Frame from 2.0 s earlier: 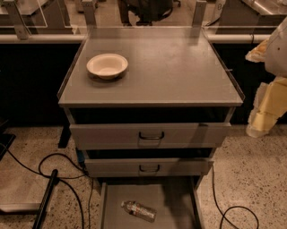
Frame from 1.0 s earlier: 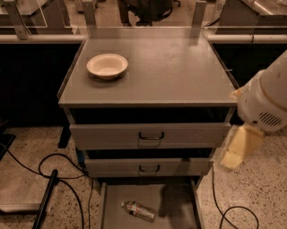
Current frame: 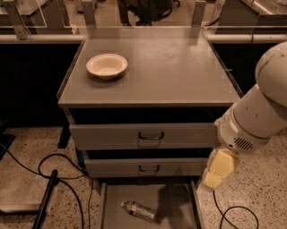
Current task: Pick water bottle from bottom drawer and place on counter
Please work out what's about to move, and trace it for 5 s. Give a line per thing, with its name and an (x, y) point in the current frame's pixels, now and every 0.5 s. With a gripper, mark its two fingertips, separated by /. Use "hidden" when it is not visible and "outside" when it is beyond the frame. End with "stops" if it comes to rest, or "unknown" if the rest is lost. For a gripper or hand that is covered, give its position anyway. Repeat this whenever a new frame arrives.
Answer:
robot gripper: (206, 188)/(215, 123) (183, 205)/(198, 150) (173, 212)/(189, 163) (168, 215)/(184, 168) (165, 215)/(181, 170) (162, 215)/(177, 172) (164, 216)/(178, 174) (162, 220)/(176, 179) (161, 225)/(175, 185) (155, 227)/(170, 193) (152, 227)/(167, 195)

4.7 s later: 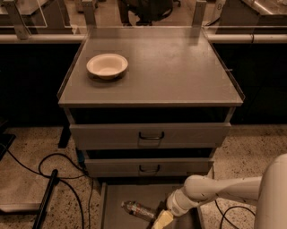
robot gripper: (153, 227)/(168, 195) (151, 227)/(166, 196) (148, 227)/(163, 196) (144, 227)/(161, 196) (141, 227)/(158, 196) (140, 227)/(157, 196) (139, 227)/(157, 196) (140, 226)/(157, 196) stops

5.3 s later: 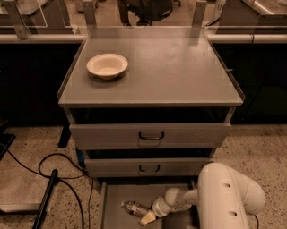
clear plastic water bottle: (139, 211) (138, 208) (136, 207) (136, 206) (136, 208) (137, 211) (138, 213) (144, 212) (151, 212) (153, 211) (154, 210)
robot gripper: (141, 224)/(156, 198) (144, 216)/(150, 204) (144, 213)/(149, 207) (145, 213)/(148, 207) (145, 214)/(150, 206) (147, 217)/(152, 206) (148, 219)/(154, 208) (154, 218)/(162, 207) (162, 219)/(170, 208) (163, 217)/(172, 208) (165, 216)/(173, 207)

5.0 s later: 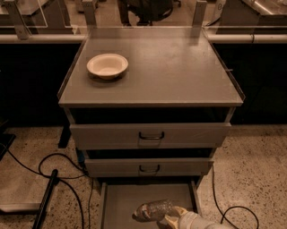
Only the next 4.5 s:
clear plastic water bottle: (154, 210) (158, 203) (161, 196) (161, 193) (158, 201) (156, 195) (154, 190) (154, 190) (157, 191) (156, 191)
robot gripper: (165, 216)/(173, 207) (169, 210)/(177, 202) (173, 205)/(181, 197) (175, 200)/(181, 194) (178, 196)/(181, 193) (179, 193)/(182, 190) (183, 187)/(186, 184) (182, 187)/(185, 184) (183, 187)/(186, 184) (172, 206)/(202, 174)

